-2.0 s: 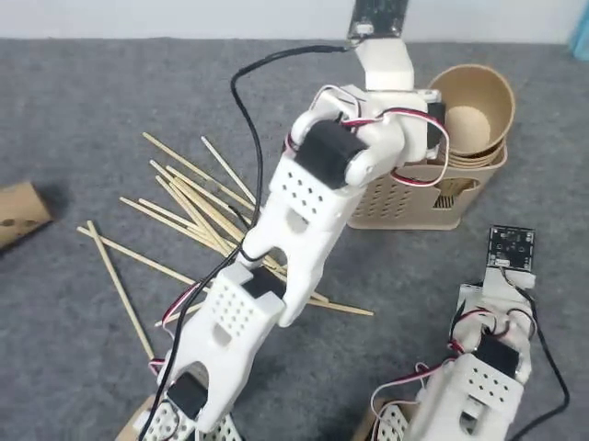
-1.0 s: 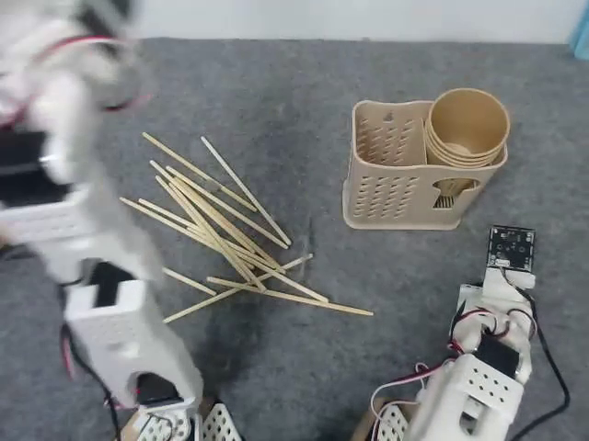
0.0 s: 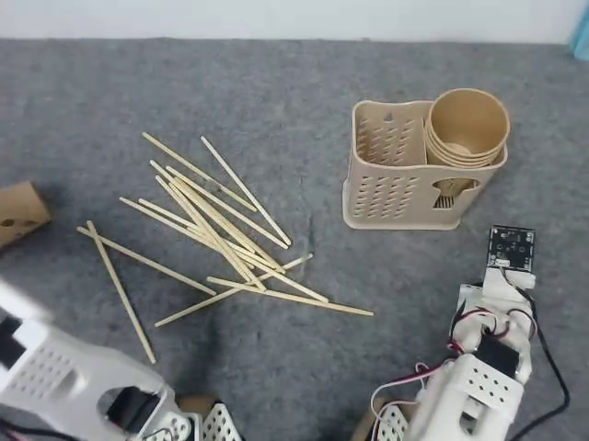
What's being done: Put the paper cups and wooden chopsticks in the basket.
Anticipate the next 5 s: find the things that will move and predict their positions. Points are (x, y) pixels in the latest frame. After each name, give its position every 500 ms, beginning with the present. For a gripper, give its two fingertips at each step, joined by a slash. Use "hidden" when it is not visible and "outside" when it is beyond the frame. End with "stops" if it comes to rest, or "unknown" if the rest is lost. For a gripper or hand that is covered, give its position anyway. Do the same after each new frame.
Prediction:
brown paper cup: (17, 215) (19, 210) (28, 197) (47, 173) (66, 149) (76, 134) (74, 135) stops
left gripper: outside outside outside outside outside (52, 152)/(59, 156) outside outside outside outside (57, 169)/(64, 170)

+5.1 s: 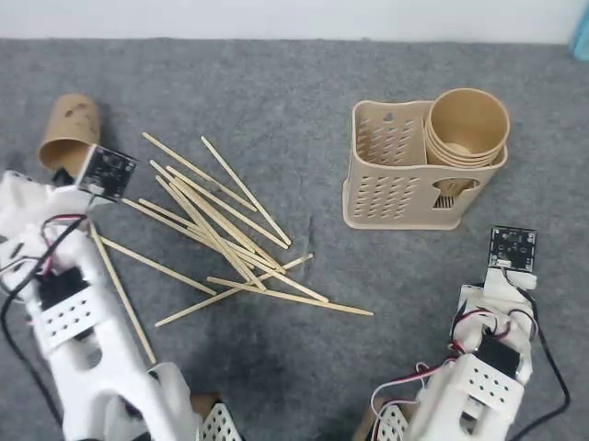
brown paper cup: (72, 136) (72, 135) (72, 130) (73, 120) (74, 110) (89, 137) (92, 153) (89, 157) (90, 156) (85, 150) (79, 144)
left gripper: (57, 169)/(64, 170) (56, 165)/(64, 168) (61, 144)/(68, 148) (62, 132)/(70, 135) (63, 119)/(72, 121) (70, 138)/(79, 136) (68, 145)/(78, 140) (66, 139)/(97, 127) (92, 149)/(132, 136) (93, 144)/(110, 138) (88, 131)/(96, 127)

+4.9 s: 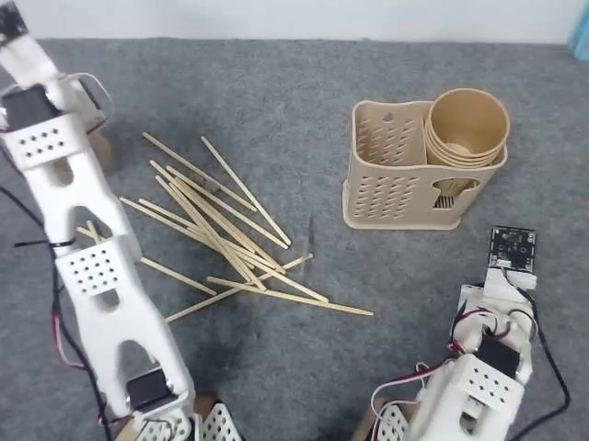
brown paper cup: (74, 140) (99, 159) (184, 147) (331, 81) (433, 90) (456, 104) (463, 122) (467, 130) stops
left gripper: (83, 128)/(91, 124) (107, 142)/(115, 139) (197, 131)/(206, 130) (348, 81)/(357, 83) (460, 78)/(469, 81) (486, 102)/(494, 107) (489, 107)/(521, 128) (475, 116)/(485, 122) (410, 110)/(419, 114) (368, 93)/(377, 97) (414, 37)/(423, 40)

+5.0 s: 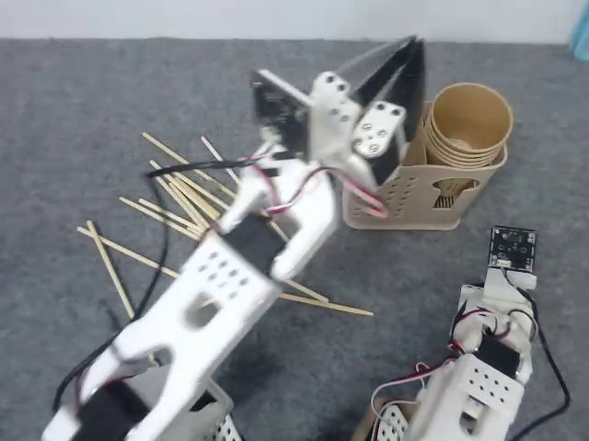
left gripper: (414, 37)/(423, 40) (479, 90)/(488, 94) (481, 117)/(489, 122) (471, 93)/(480, 97) (237, 57)/(249, 57) (36, 132)/(41, 129) (29, 183)/(36, 179) (54, 212)/(66, 206) (62, 226)/(81, 218) (64, 237)/(105, 206) (81, 241)/(114, 222)

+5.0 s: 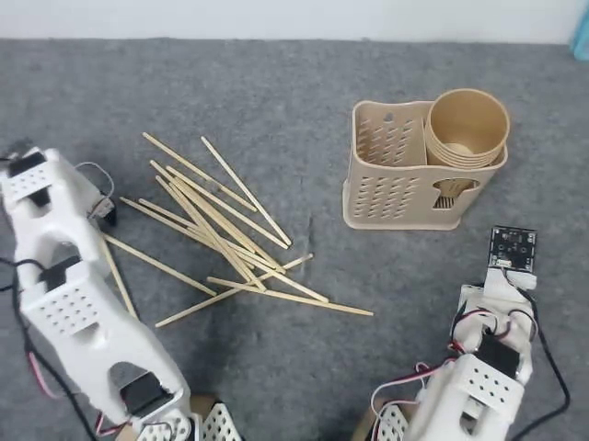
wooden chopstick: (123, 289) (137, 274) (130, 268) (147, 203) (220, 91) hidden hidden hidden (365, 164) stops
wooden chopstick: (148, 259) (140, 277) stops
left gripper: (81, 241)/(114, 222) (79, 222)/(87, 217) (73, 219)/(81, 214) (92, 144)/(104, 139) (153, 38)/(169, 36) (222, 21)/(245, 23) (286, 55)/(320, 62) (350, 90)/(394, 101) (137, 103)/(185, 84) (50, 203)/(81, 179) (78, 245)/(99, 231)

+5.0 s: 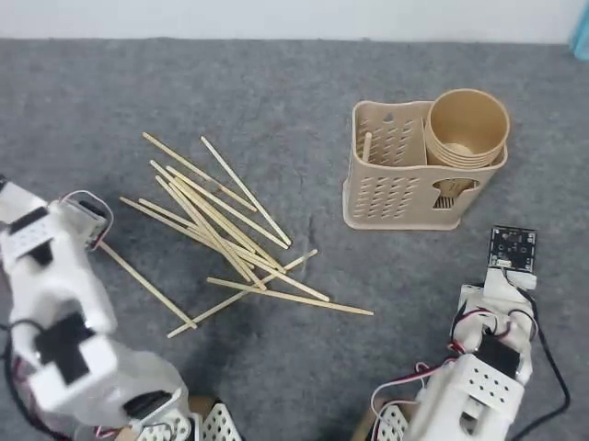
wooden chopstick: (140, 277) (134, 283) (139, 274) (142, 277) (144, 275) (140, 249) (126, 192) (216, 117) (313, 66) (371, 71) (362, 102)
left gripper: (78, 245)/(99, 231) (79, 246)/(89, 239) (80, 241)/(88, 234) (83, 245)/(94, 238) (84, 244)/(93, 237) (71, 205)/(79, 199) (39, 116)/(48, 109) (134, 53)/(150, 50) (258, 9)/(276, 8) (355, 7)/(370, 8) (347, 44)/(368, 48)

